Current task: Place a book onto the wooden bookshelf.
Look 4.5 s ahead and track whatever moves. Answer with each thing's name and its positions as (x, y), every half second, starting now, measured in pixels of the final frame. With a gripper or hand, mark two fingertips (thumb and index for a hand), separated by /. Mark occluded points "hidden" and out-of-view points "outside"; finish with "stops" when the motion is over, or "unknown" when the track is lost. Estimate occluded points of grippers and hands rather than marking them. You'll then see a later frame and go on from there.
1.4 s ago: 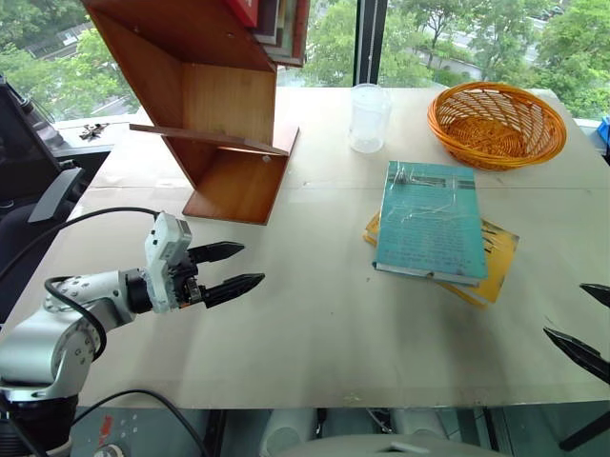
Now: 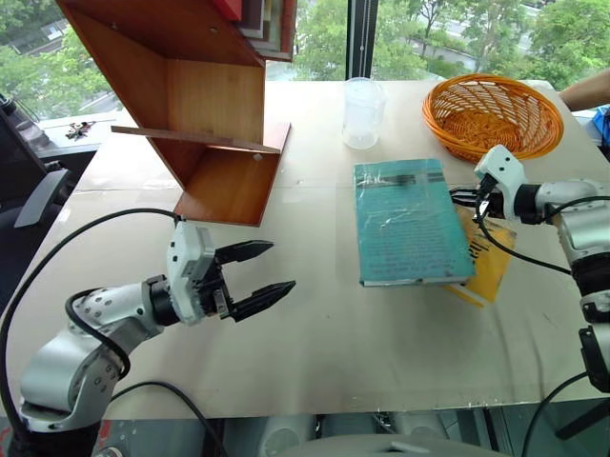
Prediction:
teal book: (408, 222) (402, 223) (402, 224) (401, 223) (363, 204) (286, 166) (209, 127) (188, 124) (196, 122) (201, 120)
left gripper: (274, 244)/(296, 282) (310, 246)/(326, 266) (357, 249)/(366, 245) (374, 249)/(380, 240) (341, 227)/(343, 220) (280, 182)/(279, 169) (220, 137)/(215, 119) (176, 158)/(167, 129) (309, 205)/(317, 233) (298, 234)/(314, 253)
right gripper: (434, 193)/(432, 198) (461, 219)/(448, 242) (506, 248)/(477, 294) (524, 264)/(487, 318) (519, 252)/(484, 303) (510, 221)/(477, 271) (500, 190)/(470, 239) (493, 187)/(468, 239) (497, 193)/(473, 241) (516, 228)/(487, 268)
human hand: outside outside outside (559, 108)/(557, 102) (563, 97)/(562, 89) outside outside outside outside outside

